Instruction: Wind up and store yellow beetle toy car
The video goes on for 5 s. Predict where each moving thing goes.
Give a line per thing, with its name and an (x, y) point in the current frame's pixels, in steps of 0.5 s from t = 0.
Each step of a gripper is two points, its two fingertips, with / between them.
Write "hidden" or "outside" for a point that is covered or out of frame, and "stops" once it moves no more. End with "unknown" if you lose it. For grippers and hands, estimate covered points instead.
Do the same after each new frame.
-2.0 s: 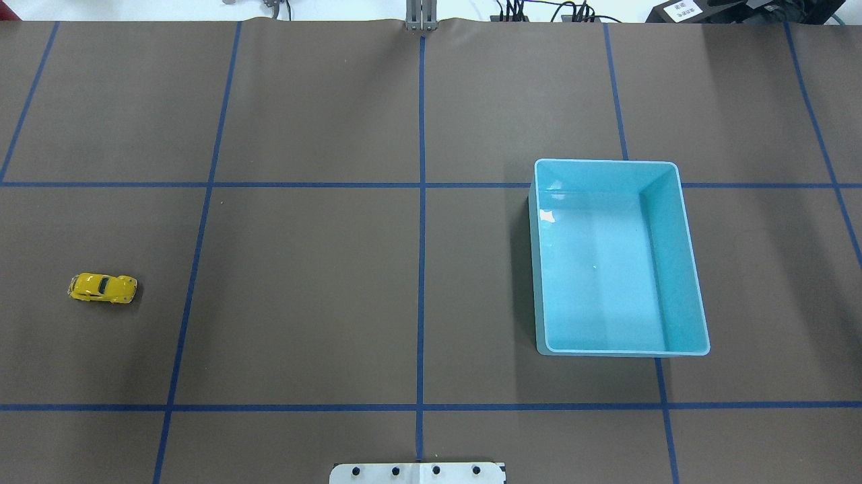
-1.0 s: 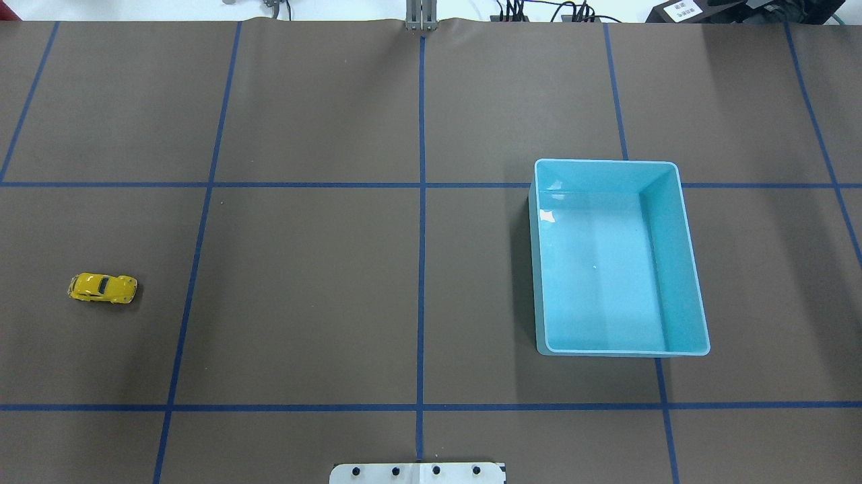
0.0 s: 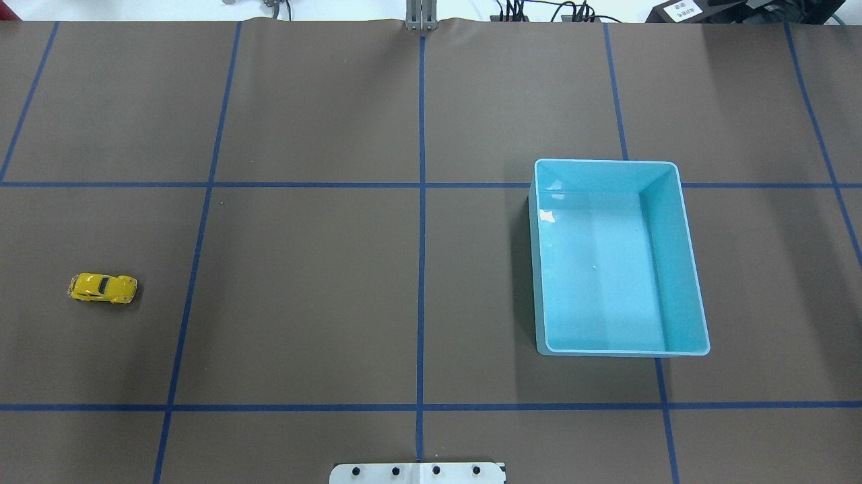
robot's left gripper: outside outside outside (34, 192)/(75, 215) (103, 246)/(136, 281) (106, 288)/(128, 335) (96, 273)/(91, 328) (115, 270)/(92, 320) (114, 266)/(93, 315) (112, 262)/(98, 312) (118, 263)/(105, 309)

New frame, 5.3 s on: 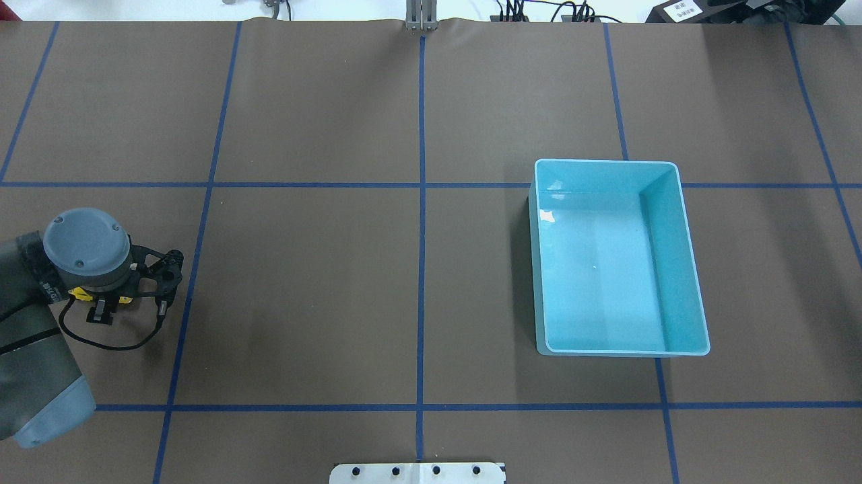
yellow beetle toy car: (104, 288) (112, 284) (142, 270) (177, 266) (197, 265) (210, 257) (223, 248) (223, 245) (219, 243) stops
robot's left gripper: (120, 265)/(108, 307) (126, 271)/(119, 297) (157, 253)/(150, 280) (198, 247)/(191, 274) (216, 253)/(210, 279) (238, 242)/(232, 268) (244, 236)/(238, 262) (239, 233)/(234, 258) (233, 229)/(228, 255) stops

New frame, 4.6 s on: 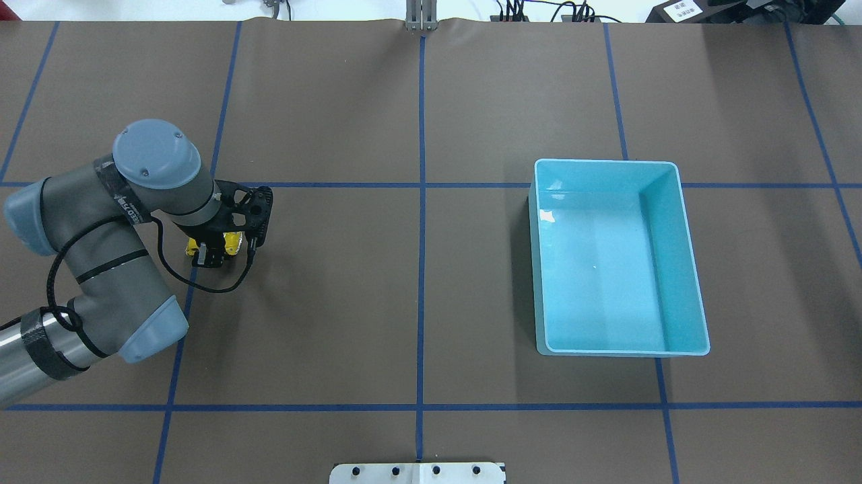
yellow beetle toy car: (214, 242) (212, 244) (208, 245) (192, 247) (177, 248) (159, 248) (148, 248) (137, 249) (125, 249) (112, 249) (99, 249)
robot's left gripper: (230, 230)/(224, 255) (229, 231)/(223, 256) (226, 232)/(218, 257) (216, 235)/(208, 260) (200, 237)/(192, 262) (177, 232)/(170, 257) (168, 235)/(160, 259) (157, 237)/(149, 262) (146, 236)/(138, 261) (135, 237)/(126, 262) (121, 237)/(112, 261)

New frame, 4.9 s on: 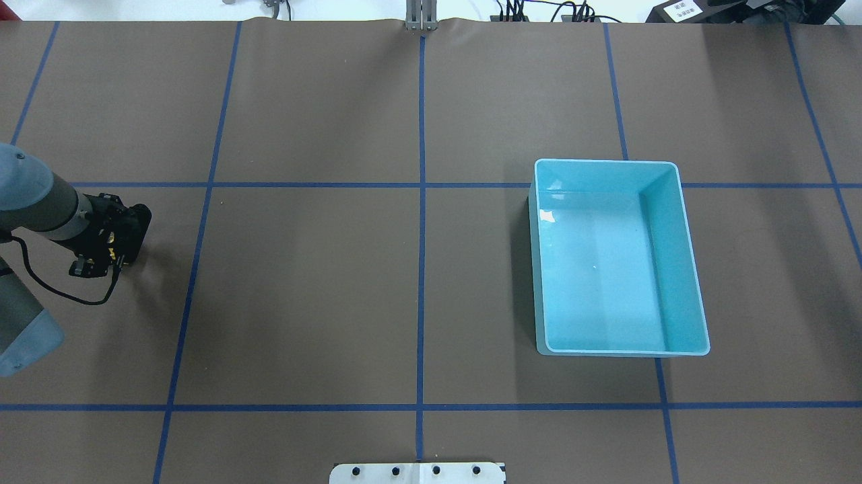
yellow beetle toy car: (101, 249) (91, 248) (92, 249) (187, 266) (404, 313) (486, 332) stops
robot's left gripper: (125, 237)/(115, 262) (109, 235)/(98, 259) (104, 234)/(93, 259) (103, 219)/(84, 264) (93, 210)/(75, 255) (63, 189)/(58, 236) (8, 178)/(40, 214) outside outside outside outside
robot's right gripper: outside outside outside outside outside outside outside outside outside (841, 83)/outside (734, 123)/(786, 99)

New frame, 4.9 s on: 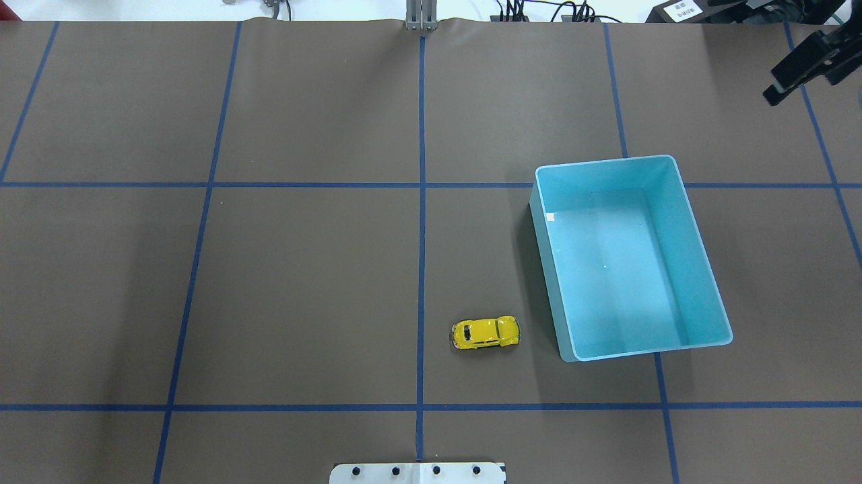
yellow beetle toy car: (486, 332) (486, 332) (486, 332) (486, 332) (486, 332) (486, 332) (486, 332) (486, 332) (486, 332) (476, 326) (473, 310)
robot's right gripper: (768, 103)/(824, 83) (618, 207)/(655, 166) (541, 294)/(560, 238) (520, 331)/(524, 273) (503, 365)/(502, 308) (496, 357)/(494, 302) (487, 365)/(483, 311) (491, 372)/(487, 319) (492, 370)/(489, 318) (486, 357)/(484, 325) (457, 322)/(457, 298)

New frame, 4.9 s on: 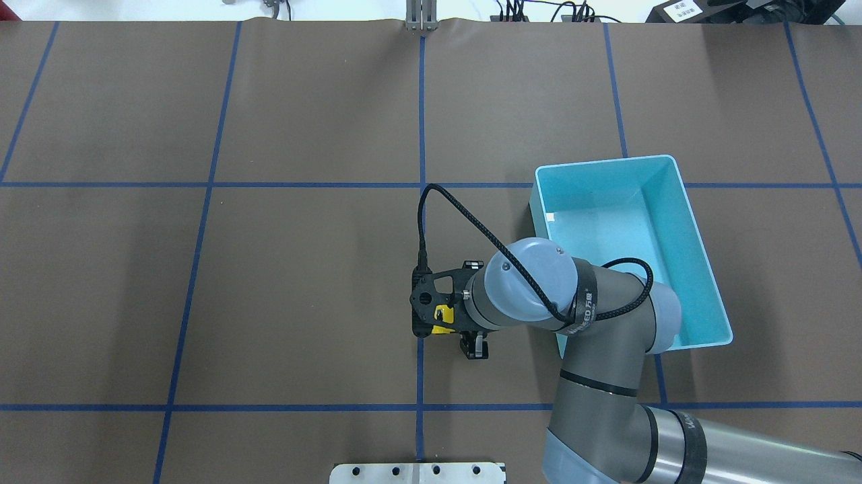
yellow beetle toy car: (462, 317) (510, 285) (557, 252) (600, 236) (615, 257) (611, 271) (606, 277) stops
robot's right gripper: (464, 332)/(463, 308) (461, 269)/(462, 244) (558, 227)/(554, 203) (615, 247)/(609, 223) (630, 267)/(623, 245) (626, 280)/(620, 258) (631, 284)/(615, 236) (661, 210)/(665, 157) (746, 127)/(792, 98) outside outside

